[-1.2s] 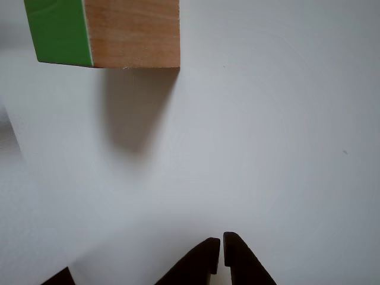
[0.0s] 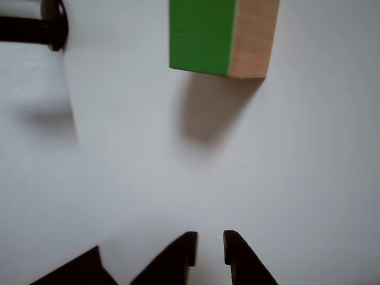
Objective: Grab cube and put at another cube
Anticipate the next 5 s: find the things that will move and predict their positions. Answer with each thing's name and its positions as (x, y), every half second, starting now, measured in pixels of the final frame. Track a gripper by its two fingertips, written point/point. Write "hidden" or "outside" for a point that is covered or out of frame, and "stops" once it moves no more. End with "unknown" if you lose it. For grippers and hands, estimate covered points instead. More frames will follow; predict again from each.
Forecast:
wooden cube with green face: (223, 34) (214, 129) (188, 163) (150, 195) (149, 237) (157, 244) (161, 241) stops
black robot gripper: (194, 233)/(228, 231) (99, 230)/(229, 229) (53, 240)/(229, 229) (43, 243)/(229, 229) (54, 240)/(229, 229) (80, 235)/(229, 229) (93, 233)/(229, 229) stops

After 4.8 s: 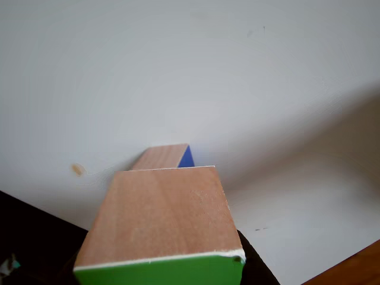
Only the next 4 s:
wooden cube with green face: (161, 239) (161, 239) (161, 239) (161, 239) (161, 240) (155, 233) (149, 227) hidden hidden
black robot gripper: (93, 233)/(229, 229) (93, 233)/(229, 229) (93, 233)/(229, 229) (93, 233)/(229, 229) (93, 233)/(229, 229) (83, 234)/(229, 229) (74, 235)/(229, 229) stops

